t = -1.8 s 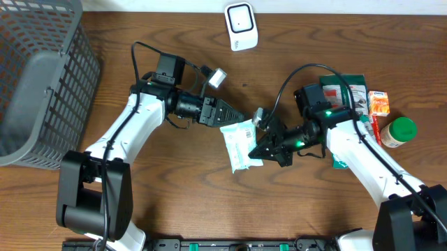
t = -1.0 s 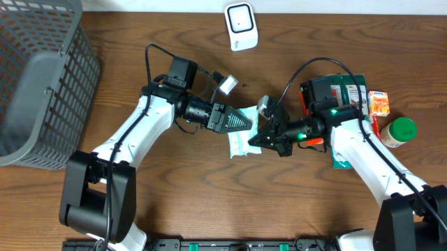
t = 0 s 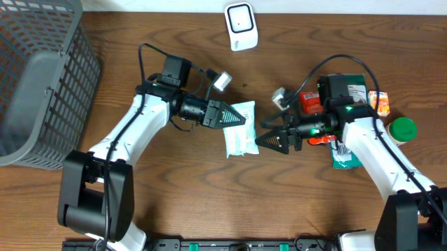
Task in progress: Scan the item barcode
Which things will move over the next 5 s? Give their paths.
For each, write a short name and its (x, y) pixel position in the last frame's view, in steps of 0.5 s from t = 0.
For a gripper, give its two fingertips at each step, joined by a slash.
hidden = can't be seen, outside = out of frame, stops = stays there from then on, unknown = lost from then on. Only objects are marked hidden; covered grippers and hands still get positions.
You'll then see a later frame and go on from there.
pale mint wipes packet: (240, 129) (240, 124) (240, 119) (240, 119) (240, 119) (240, 118) (242, 116) (245, 112) (255, 108) (264, 109) hidden
robot's left gripper: (244, 121)/(246, 122) (243, 113)/(244, 114) (244, 109)/(244, 110) (244, 109)/(244, 110) (244, 109)/(244, 110) (244, 109)/(245, 109) (244, 108)/(245, 108) (240, 102)/(240, 104) (232, 97)/(236, 99) (202, 110)/(217, 107) (151, 110)/(172, 104)
robot's right gripper: (256, 141)/(260, 127) (253, 144)/(252, 132) (251, 145)/(250, 134) (250, 139)/(249, 127) (240, 143)/(240, 135) (239, 140)/(240, 135) (244, 134)/(244, 132) (249, 129)/(249, 128) (256, 126)/(256, 126) (282, 126)/(283, 126) (296, 110)/(297, 109)

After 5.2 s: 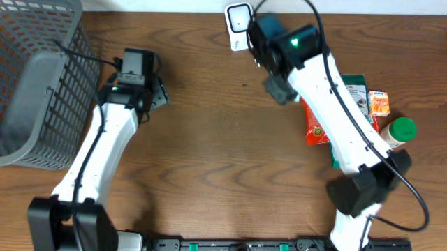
pale mint wipes packet: hidden hidden hidden (251, 27) (248, 30) (248, 29) hidden (334, 79) (350, 104) (353, 108) (353, 108)
robot's right gripper: (291, 83)/(292, 82) (281, 25)/(282, 24) (273, 21)/(273, 21) (259, 34)/(259, 34) (258, 34)/(258, 34) (264, 23)/(264, 22) (303, 52)/(304, 52) (351, 94)/(352, 93) (332, 109)/(364, 109) (338, 100)/(371, 101) (338, 100)/(372, 101)

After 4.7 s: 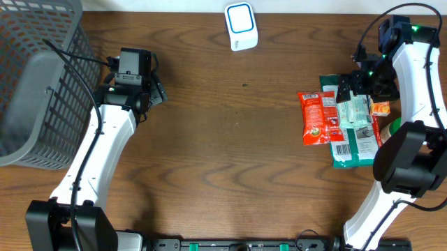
robot's left gripper: (124, 101)/(153, 89) (124, 101)/(153, 89) (124, 101)/(153, 89) (124, 100)/(153, 89) (124, 100)/(153, 89) (124, 101)/(153, 89) (124, 101)/(153, 89) (124, 101)/(153, 89) (124, 101)/(153, 89) (116, 94)/(147, 81) (47, 130)/(85, 113)
robot's right gripper: (338, 100)/(372, 101) (338, 100)/(372, 101) (364, 84)/(410, 81) (375, 144)/(440, 127) (375, 177)/(444, 164) (344, 144)/(403, 136) (318, 139)/(359, 133) (312, 145)/(351, 140) stops

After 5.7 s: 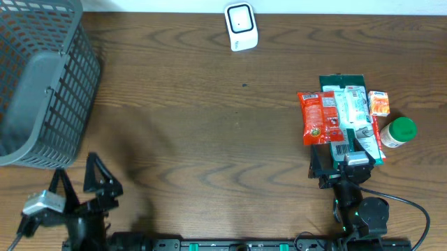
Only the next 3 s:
robot's left gripper: (64, 164)/(95, 149) (96, 131)/(126, 129) (117, 141)/(143, 134) (118, 144)/(148, 139) stops

